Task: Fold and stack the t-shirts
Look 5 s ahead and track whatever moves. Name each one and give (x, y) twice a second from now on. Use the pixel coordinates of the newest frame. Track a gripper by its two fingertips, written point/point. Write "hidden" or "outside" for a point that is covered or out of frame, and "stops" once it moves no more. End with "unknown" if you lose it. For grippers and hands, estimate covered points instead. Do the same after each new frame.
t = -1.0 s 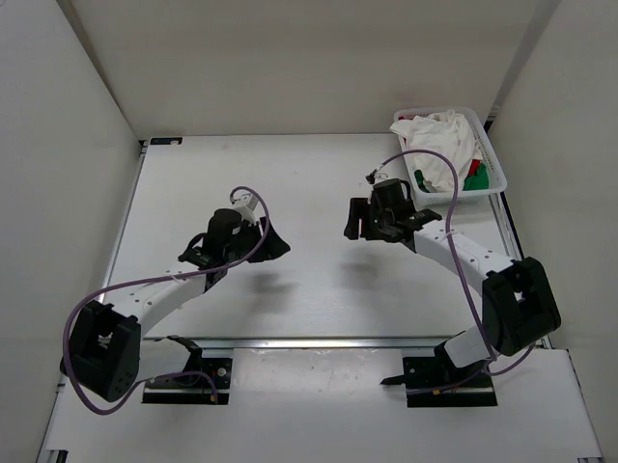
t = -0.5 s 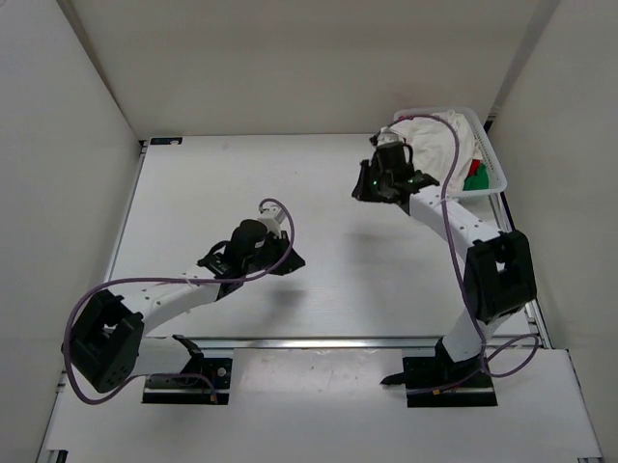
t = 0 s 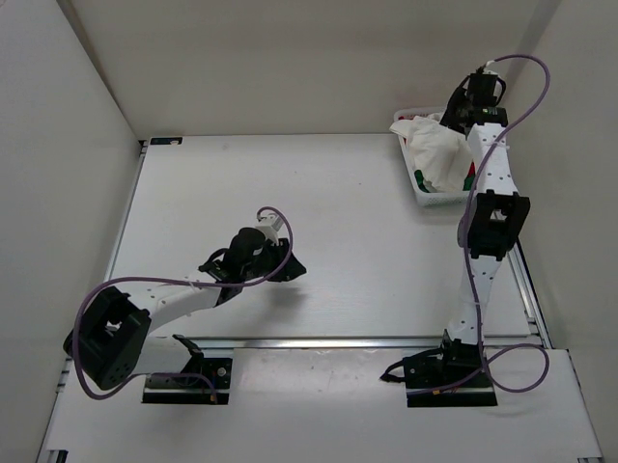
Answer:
white t-shirt: (441, 149) (441, 149) (439, 144) (437, 138) (381, 142) (299, 230) (315, 249) stops
robot's left gripper: (299, 269)/(305, 269) (302, 269)/(308, 270) (300, 267)/(306, 267) (299, 265)/(305, 265) (262, 230)/(268, 228) (235, 223)/(241, 218) (238, 237)/(247, 232) (232, 259)/(242, 252) (228, 252)/(236, 246) (199, 189)/(206, 183) (189, 168)/(196, 163)
robot's right gripper: (443, 122)/(456, 127) (451, 145)/(467, 149) (463, 152)/(471, 154) (456, 128)/(459, 128) (373, 55)/(377, 54) (374, 160)/(375, 161) (366, 162)/(380, 166) (315, 216)/(325, 213) (296, 219)/(305, 215) (235, 253)/(243, 245) (232, 261)/(241, 252)

